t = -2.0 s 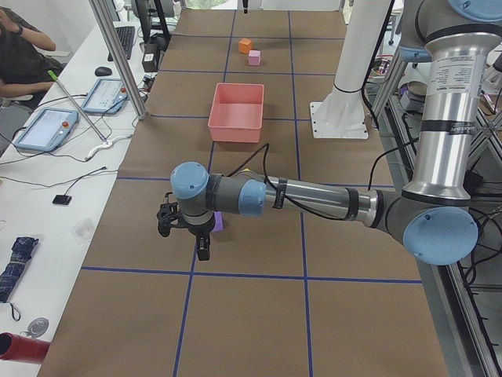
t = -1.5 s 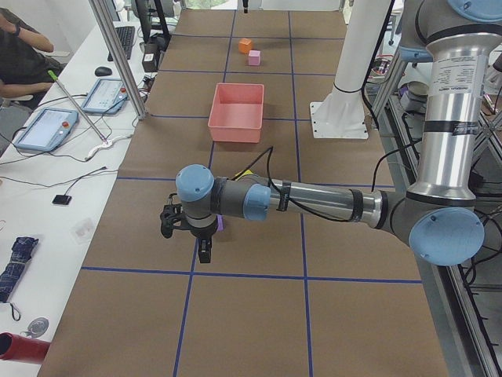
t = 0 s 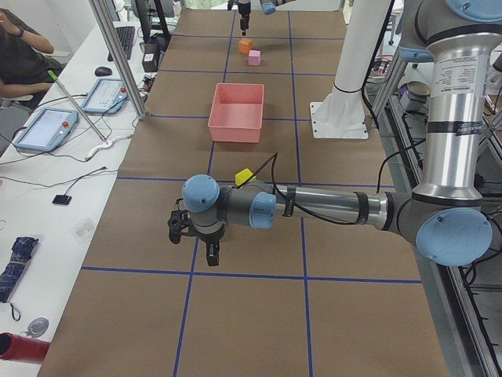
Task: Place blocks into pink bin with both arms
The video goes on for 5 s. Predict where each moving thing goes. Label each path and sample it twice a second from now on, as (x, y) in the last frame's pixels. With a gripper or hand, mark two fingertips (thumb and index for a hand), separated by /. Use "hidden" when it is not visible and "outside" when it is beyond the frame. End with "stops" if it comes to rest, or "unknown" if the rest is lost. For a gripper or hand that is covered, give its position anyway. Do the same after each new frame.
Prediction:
orange block: (246, 46) (246, 46) (246, 46) (246, 46) (246, 46) (246, 46) (243, 45) (233, 41) (228, 50) (236, 72) (243, 86)
hand on the right: (4, 16)/(0, 13) (4, 16)/(0, 13) (4, 17)/(0, 14) (5, 17)/(0, 15) (5, 17)/(0, 15) (5, 17)/(0, 15) (5, 17)/(0, 15) (6, 17)/(0, 15) (6, 17)/(0, 15) (6, 17)/(0, 14) (16, 27)/(11, 28)
robot's left gripper: (215, 260)/(216, 233) (217, 260)/(217, 233) (217, 260)/(217, 233) (217, 261)/(218, 233) (219, 262)/(219, 235) (219, 261)/(219, 234) (219, 261)/(220, 233) (218, 245)/(218, 218) (225, 212)/(222, 189) (239, 194)/(232, 175) (249, 191)/(239, 175)
robot's right gripper: (244, 36)/(247, 29) (244, 41)/(247, 35) (242, 41)/(246, 35) (243, 44)/(247, 37) (244, 45)/(248, 39) (245, 46)/(248, 40) (245, 46)/(248, 42) (234, 40)/(237, 37) (226, 48)/(231, 46) (234, 72)/(238, 70) (244, 89)/(248, 86)

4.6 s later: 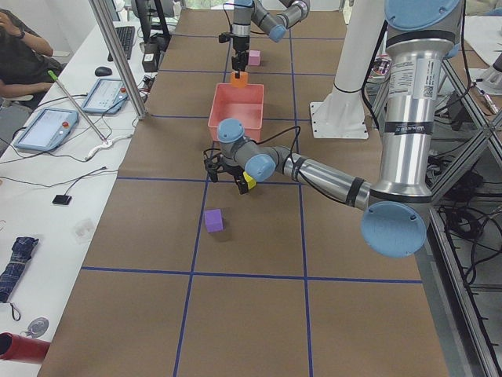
orange block: (239, 79) (245, 89) (248, 98) (249, 107) stops
yellow block: (246, 179) (246, 181) (246, 181) (246, 181) (246, 181) (244, 162) (243, 131) (241, 110) (242, 106) (245, 111) (247, 113)
hand on the right: (5, 16)/(0, 14) (21, 31)/(16, 34) (27, 37)/(22, 43) (18, 28)/(12, 35) (9, 17)/(3, 19) (20, 29)/(17, 31) (44, 56)/(44, 60) (57, 71)/(60, 76) stops
robot's left gripper: (242, 193)/(234, 174) (250, 190)/(241, 174) (250, 185)/(239, 170) (247, 186)/(236, 171) (249, 186)/(239, 173) (249, 180)/(243, 171) (248, 141)/(242, 132) (243, 107)/(238, 99) (244, 108)/(239, 101) (248, 113)/(243, 106) (249, 116)/(245, 109)
robot's right gripper: (237, 78)/(242, 76) (246, 92)/(250, 89) (246, 96)/(252, 90) (244, 95)/(251, 89) (237, 84)/(245, 79) (233, 62)/(240, 57) (237, 53)/(243, 47) (241, 52)/(245, 44) (243, 52)/(247, 44) (248, 55)/(251, 47) (252, 60)/(254, 51)

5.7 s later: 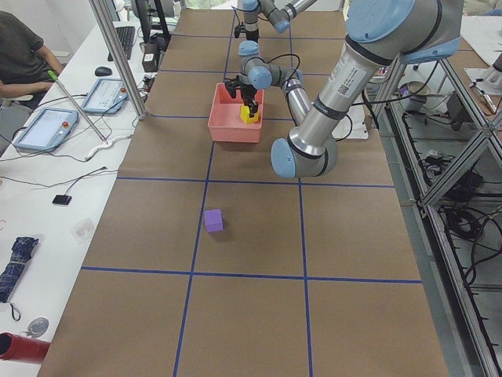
pink block: hidden hidden hidden hidden (237, 86) (236, 94) (234, 104) stops
yellow block: (249, 115) (246, 125) stops
robot's left gripper: (252, 118)/(247, 110) (250, 115)/(243, 103) (242, 127)/(238, 112) (222, 167)/(223, 150) (204, 196)/(208, 178) (196, 214)/(200, 195) (201, 221)/(201, 202) (212, 219)/(210, 200) (214, 216)/(213, 197) (216, 220)/(215, 201) (216, 225)/(215, 207)
robot's right gripper: (253, 61)/(256, 53) (253, 60)/(255, 55) (239, 59)/(241, 54) (234, 67)/(238, 63) (235, 90)/(239, 85) (234, 98)/(238, 92) (231, 97)/(238, 89) stops

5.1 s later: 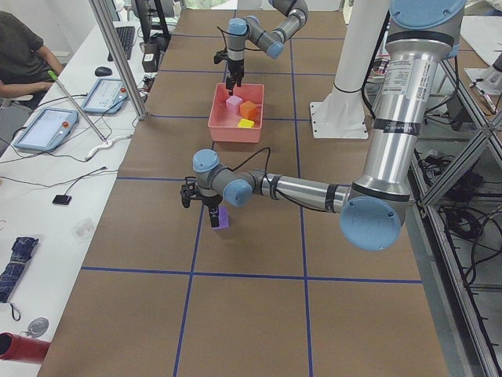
purple block: (220, 218) (220, 218) (218, 201) (216, 174) (221, 145) (229, 115) hidden hidden hidden (230, 117) (230, 117)
robot's left gripper: (216, 226)/(215, 207) (219, 228)/(218, 210) (218, 209)/(217, 197) (217, 149)/(213, 139) (232, 113)/(227, 104) (233, 114)/(229, 107) (230, 116)/(225, 105) (229, 131)/(225, 115) (222, 184)/(225, 164) (206, 241)/(215, 218) (209, 253)/(216, 228)
robot's right gripper: (232, 96)/(239, 88) (231, 89)/(238, 82) (228, 57)/(236, 51) (233, 45)/(238, 38) (236, 43)/(239, 35) (236, 43)/(240, 35) (236, 42)/(239, 35) (235, 34)/(238, 27) (234, 17)/(236, 12) (238, 11)/(240, 6) (241, 10)/(242, 5)

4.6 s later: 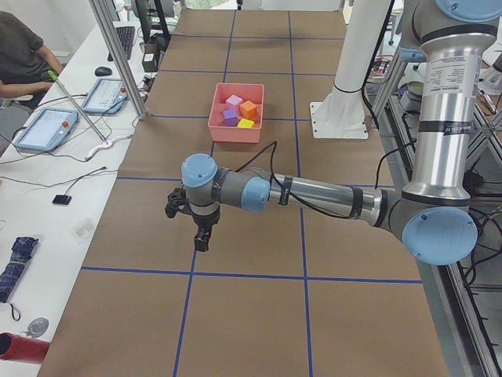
robot's left gripper: (205, 248)/(214, 223) (211, 253)/(218, 228) (219, 255)/(224, 229) (220, 255)/(223, 229) (221, 257)/(224, 231) (217, 252)/(221, 226) (219, 253)/(222, 227) (219, 252)/(220, 226) (213, 269)/(216, 243) (213, 272)/(215, 244) (221, 277)/(222, 250)

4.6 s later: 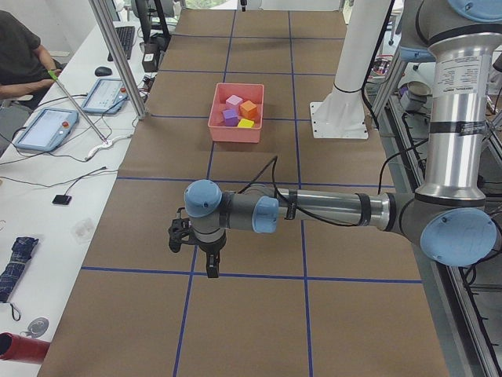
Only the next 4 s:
hand on the right: (53, 74)/(56, 79) (53, 74)/(56, 79) (53, 75)/(56, 79) (52, 75)/(55, 80) (52, 75)/(55, 80) (52, 76)/(55, 80) (49, 77)/(51, 82) (46, 78)/(48, 84) (44, 79)/(46, 86)
robot's left gripper: (216, 273)/(217, 246) (222, 278)/(223, 250) (220, 274)/(221, 246) (220, 262)/(221, 234) (220, 263)/(221, 236) stops

